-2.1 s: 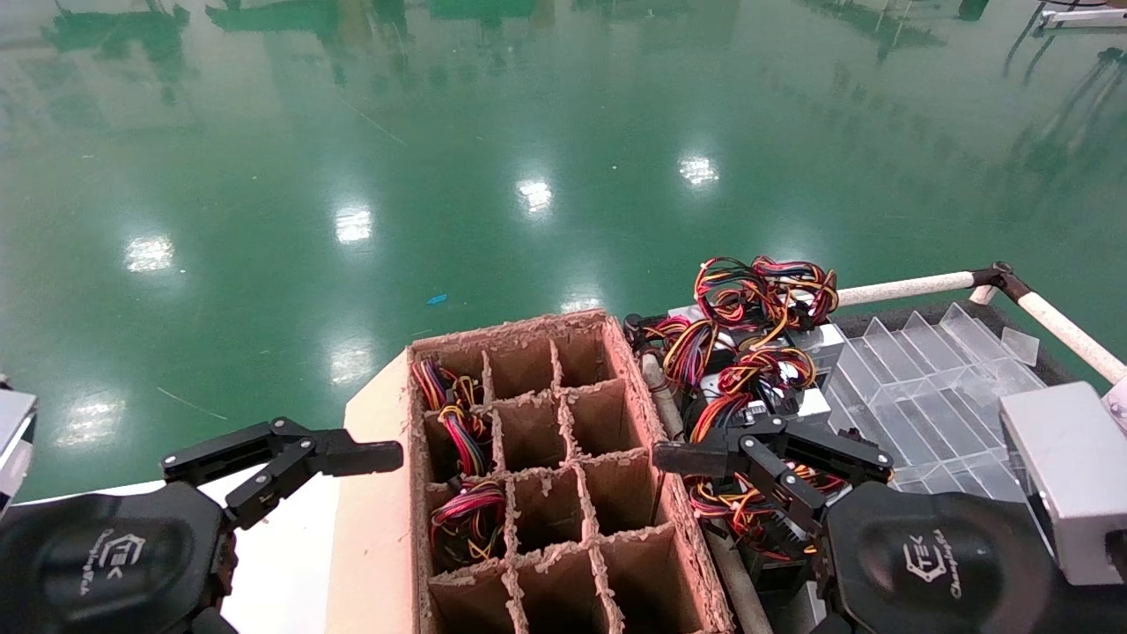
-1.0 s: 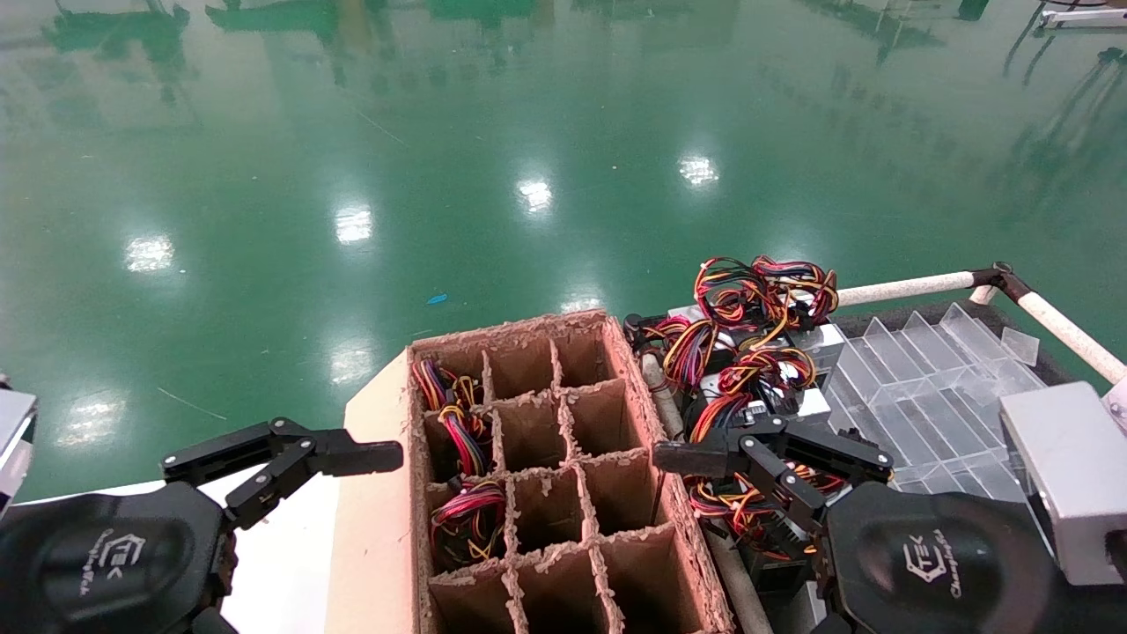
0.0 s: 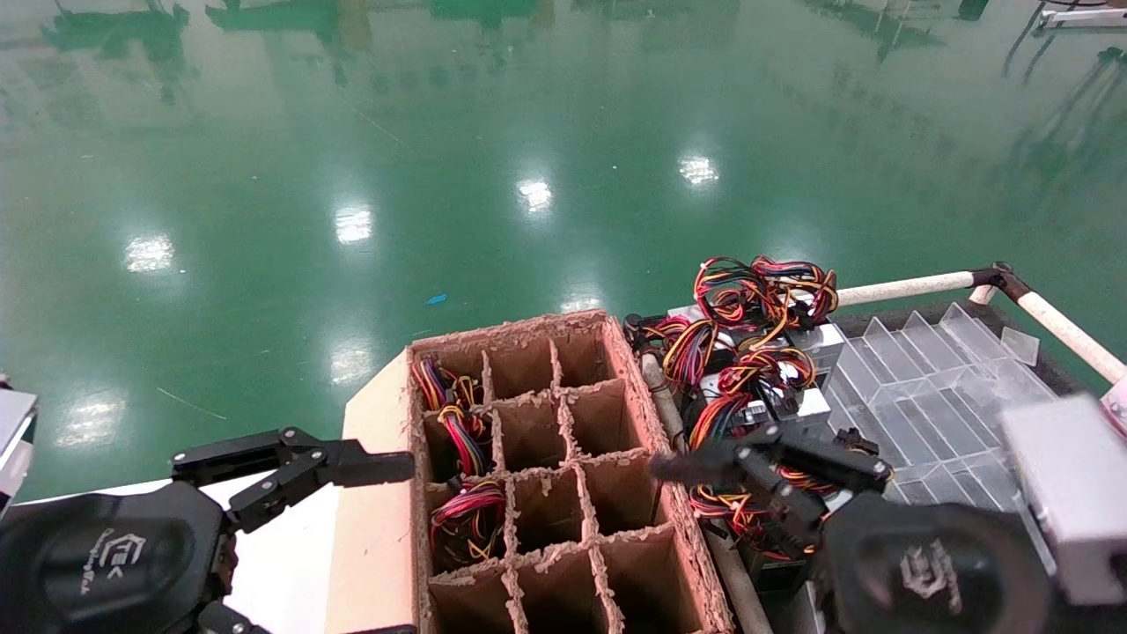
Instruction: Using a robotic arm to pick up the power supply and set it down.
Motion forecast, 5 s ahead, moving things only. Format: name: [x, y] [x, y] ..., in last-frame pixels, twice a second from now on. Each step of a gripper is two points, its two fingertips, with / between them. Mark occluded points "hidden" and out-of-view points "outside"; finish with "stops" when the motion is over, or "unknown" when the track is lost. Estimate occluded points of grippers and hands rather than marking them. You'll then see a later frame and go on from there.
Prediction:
grey power supply with coloured cables: [470, 532] [470, 532] [470, 532] [470, 532] [470, 532] [470, 532] [466, 503] [460, 454] [549, 248] [752, 198] [879, 226]
robot's left gripper: outside/[407, 460] [424, 596]/[424, 487] [434, 555]/[433, 519] [435, 541]/[434, 531] [435, 541]/[434, 531] [435, 542]/[434, 530] [433, 562]/[432, 512] [418, 611]/[419, 477] outside/[404, 457] outside/[400, 453] outside/[400, 453]
robot's right gripper: outside/[657, 493] [570, 578]/[584, 472] [517, 566]/[523, 473] [494, 546]/[492, 465] [490, 522]/[487, 470] [488, 516]/[487, 497] [480, 496]/[480, 490] [478, 378]/[478, 373] [565, 179]/[565, 174] [779, 84]/[781, 78] [927, 116]/[929, 111]

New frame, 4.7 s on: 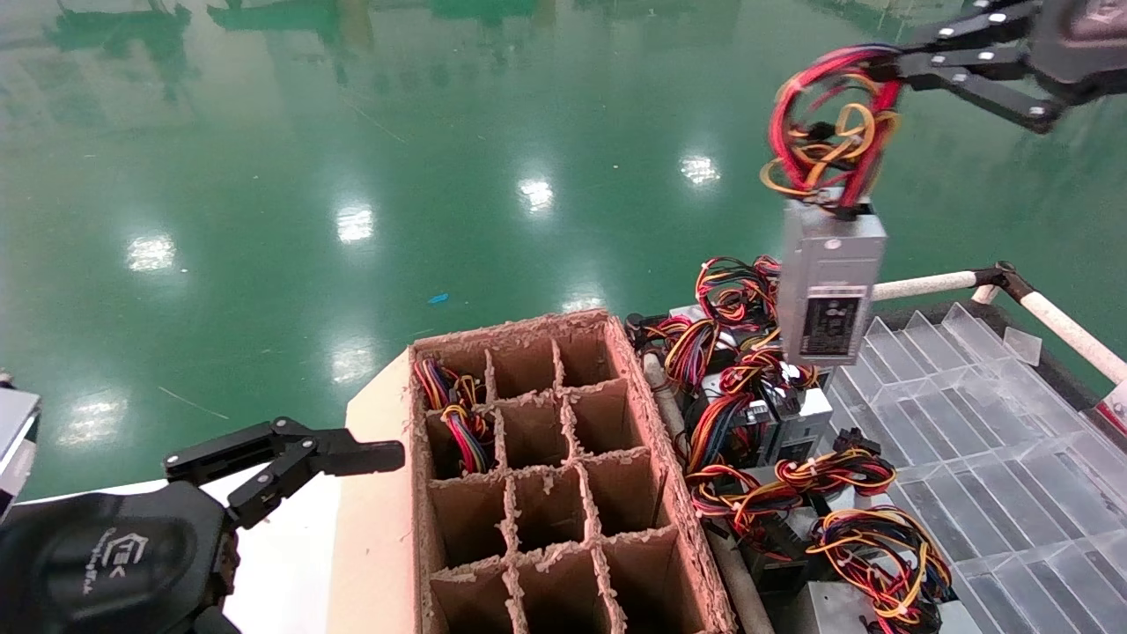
grey power supply with coloured cables: [831, 206] [910, 240] [893, 287] [875, 335] [865, 339] [862, 346] [881, 365] [881, 373] [868, 373] [856, 374] [849, 376]
robot's right gripper: [853, 88]/[854, 82] [949, 143]/[951, 138] [937, 226]/[938, 221] [912, 248]/[913, 244] [896, 251]/[898, 247] [886, 268]/[887, 264] [887, 300]/[888, 297] [937, 310]/[939, 307] [917, 309]/[918, 306] [875, 316]/[876, 313] [862, 317]/[865, 311]

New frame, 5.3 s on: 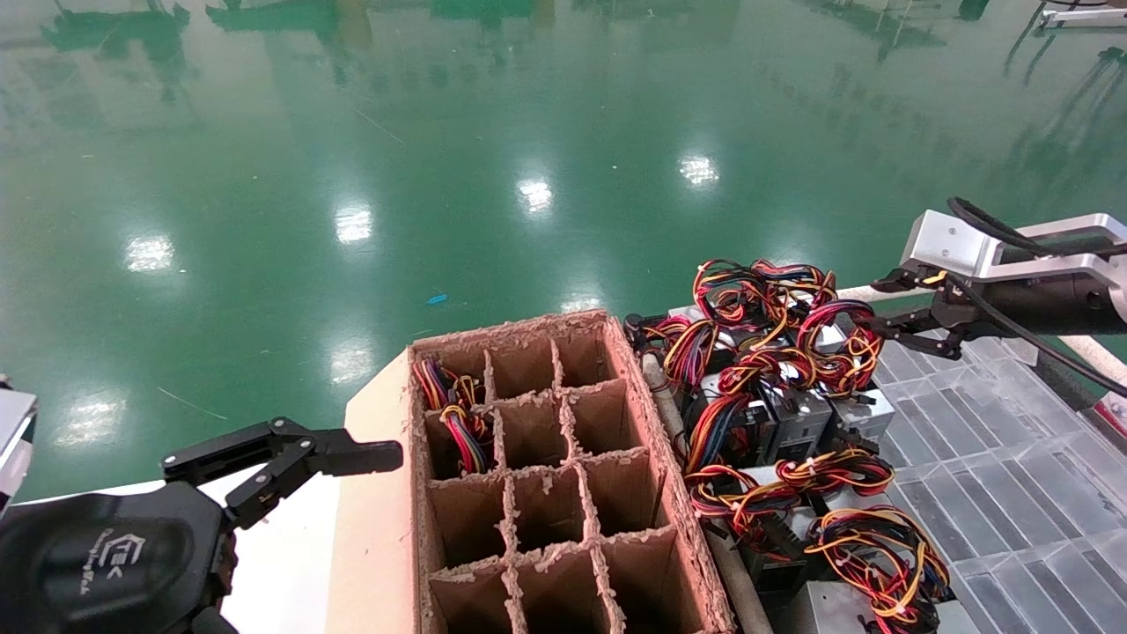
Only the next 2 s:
robot's right gripper: [862, 321]/[867, 305] [855, 306]/[872, 263] [810, 316]/[837, 255] [739, 346]/[769, 280] [704, 381]/[732, 308]

